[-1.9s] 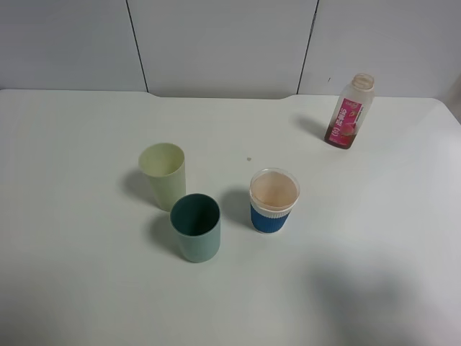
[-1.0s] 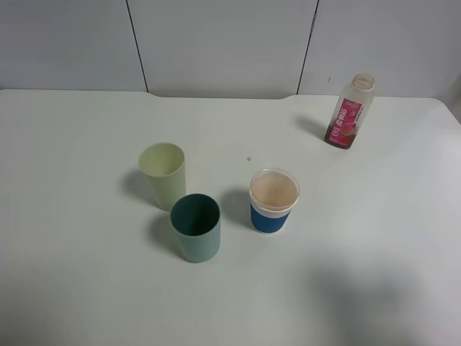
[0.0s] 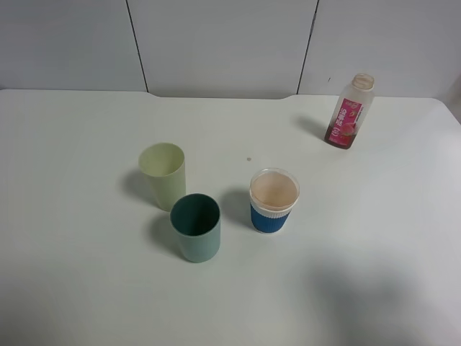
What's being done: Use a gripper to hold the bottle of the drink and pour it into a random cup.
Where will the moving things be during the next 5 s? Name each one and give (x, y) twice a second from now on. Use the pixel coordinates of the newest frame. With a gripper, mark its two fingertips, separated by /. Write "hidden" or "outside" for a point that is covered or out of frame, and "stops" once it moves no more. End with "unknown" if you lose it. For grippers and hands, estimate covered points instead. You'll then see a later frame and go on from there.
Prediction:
black robot gripper: outside outside outside outside outside (390, 123)/(391, 113) (376, 144)/(376, 134) (372, 165)/(372, 156) (380, 163)/(380, 155) (384, 153)/(383, 145) (381, 156)/(379, 148)

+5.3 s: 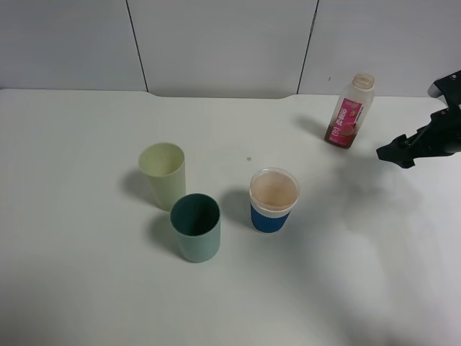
clear drink bottle with pink label: (350, 112) (350, 112) (350, 112) (350, 112) (350, 112) (348, 112) (346, 112) (329, 103) (302, 86) (275, 70) (240, 50)
black robot gripper: (379, 158)/(377, 150) (367, 149)/(366, 141) (345, 134)/(358, 123) (337, 142)/(355, 116) (336, 139)/(355, 113) (333, 135)/(351, 113) (331, 131)/(347, 113) (313, 120)/(330, 105) (286, 105)/(303, 91) (258, 90)/(276, 77) (222, 72)/(239, 61)

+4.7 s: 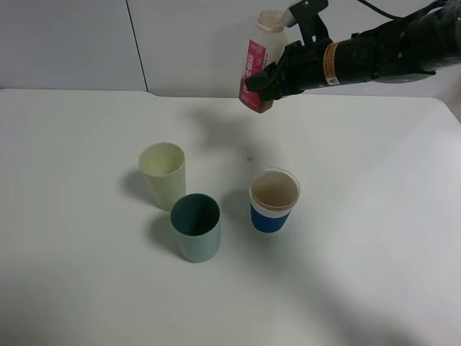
clear drink bottle with pink label: (263, 63) (221, 40) (199, 47) (193, 59) (192, 65) (187, 67) (185, 79) (189, 86) (186, 89) (184, 92) (184, 94)
black robot gripper: (246, 84)/(264, 71) (204, 63)/(220, 53) (186, 70)/(206, 56) (188, 79)/(207, 62) (190, 85)/(206, 64) (187, 89)/(201, 63) (187, 104)/(194, 71) (196, 110)/(193, 75) (197, 111)/(188, 77) (198, 112)/(183, 79) (199, 112)/(181, 80)

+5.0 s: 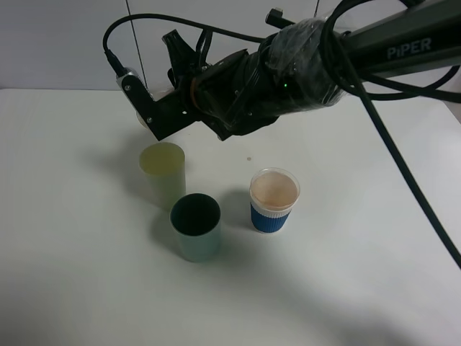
clear drink bottle with pink label: (184, 94) (184, 94) (184, 95) (184, 96) (184, 97) (183, 99) (183, 99) (183, 100) (181, 102) (178, 103) (176, 103)
black robot gripper: (200, 112)/(181, 80) (200, 111)/(181, 80) (201, 110)/(179, 80) (202, 110)/(178, 81) (203, 109)/(177, 82) (204, 108)/(176, 84) (205, 107)/(175, 84) (205, 107)/(174, 85) (203, 108)/(171, 88) (202, 107)/(168, 90) (200, 104)/(164, 91)

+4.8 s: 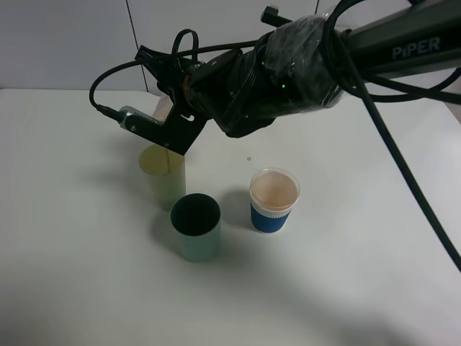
clear drink bottle with pink label: (177, 103) (175, 104) (172, 102) (167, 72) (246, 19) (267, 36) (287, 53) (289, 78) (288, 91) (287, 104) (287, 115)
black robot gripper: (201, 105)/(166, 90) (199, 103)/(162, 92) (197, 105)/(161, 88) (176, 94)/(178, 62) (231, 43)/(254, 26) (254, 55)/(276, 42) (277, 68)/(298, 58) (273, 96)/(295, 85) (273, 108)/(295, 98) (272, 120)/(295, 111) (271, 129)/(296, 121)

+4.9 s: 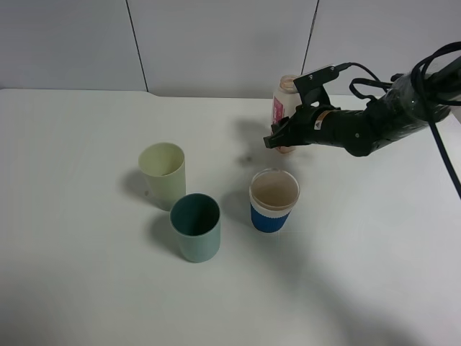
black robot gripper: (272, 129)/(295, 121) (268, 130)/(298, 120) (261, 131)/(300, 119) (266, 104)/(306, 92) (314, 68)/(343, 58) (378, 32)/(391, 22) outside outside outside outside outside

